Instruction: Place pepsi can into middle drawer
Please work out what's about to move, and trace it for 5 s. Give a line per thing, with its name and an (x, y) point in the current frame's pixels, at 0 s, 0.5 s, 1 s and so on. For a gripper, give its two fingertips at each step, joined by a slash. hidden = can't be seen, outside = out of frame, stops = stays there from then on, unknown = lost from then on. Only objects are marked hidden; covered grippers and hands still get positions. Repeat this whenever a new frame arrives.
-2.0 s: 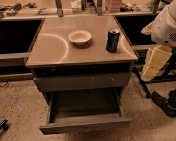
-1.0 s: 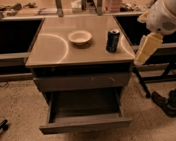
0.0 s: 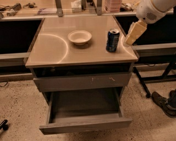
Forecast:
white gripper with yellow padded fingers: (126, 45)/(133, 8) (120, 42)/(127, 8) (115, 40)/(122, 9) (113, 41)/(118, 13) (111, 44)/(116, 17) (110, 46)/(114, 21) (110, 46)/(113, 26) (110, 42)/(111, 31) (110, 41)/(111, 32) (110, 42)/(111, 33) (110, 44)/(110, 33)

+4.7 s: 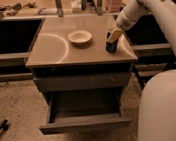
blue Pepsi can: (112, 41) (113, 43) (115, 47) (118, 52) (117, 57) (116, 67) (113, 81) (110, 90) (107, 93) (104, 96) (102, 97)
white gripper with yellow padded fingers: (109, 42)/(111, 33) (110, 44)/(110, 33) (113, 49)/(112, 36) (116, 54)/(113, 39) (116, 60)/(113, 45) (115, 72)/(112, 56) (111, 85)/(109, 70) (109, 94)/(107, 79) (106, 98)/(104, 84) (102, 101)/(101, 87) (101, 102)/(99, 88)

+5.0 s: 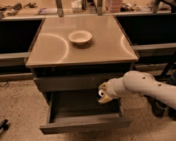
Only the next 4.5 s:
blue Pepsi can: (102, 97) (101, 99) (100, 101) (99, 103) (97, 105) stops
white gripper with yellow padded fingers: (101, 102)/(99, 88) (100, 104)/(98, 91) (99, 106)/(97, 93) (97, 107)/(96, 95) (96, 109)/(95, 97) (96, 110)/(95, 98) (96, 110)/(95, 99) (96, 110)/(95, 99) (97, 112)/(96, 96) (98, 115)/(97, 91)

